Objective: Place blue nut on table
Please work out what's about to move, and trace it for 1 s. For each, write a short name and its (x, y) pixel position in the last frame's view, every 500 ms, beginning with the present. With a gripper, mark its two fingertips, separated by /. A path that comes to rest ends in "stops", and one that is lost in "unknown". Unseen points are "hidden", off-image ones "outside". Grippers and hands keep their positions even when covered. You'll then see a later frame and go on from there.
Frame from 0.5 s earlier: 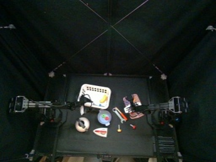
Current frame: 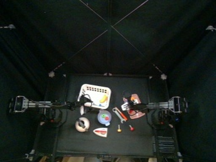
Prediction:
white slotted spatula: (129, 105) (122, 94) (119, 93)
red toy bolt: (132, 128) (128, 129) (126, 126)
right gripper: (128, 108)/(127, 105) (121, 97)/(121, 94) (119, 95)/(119, 92)

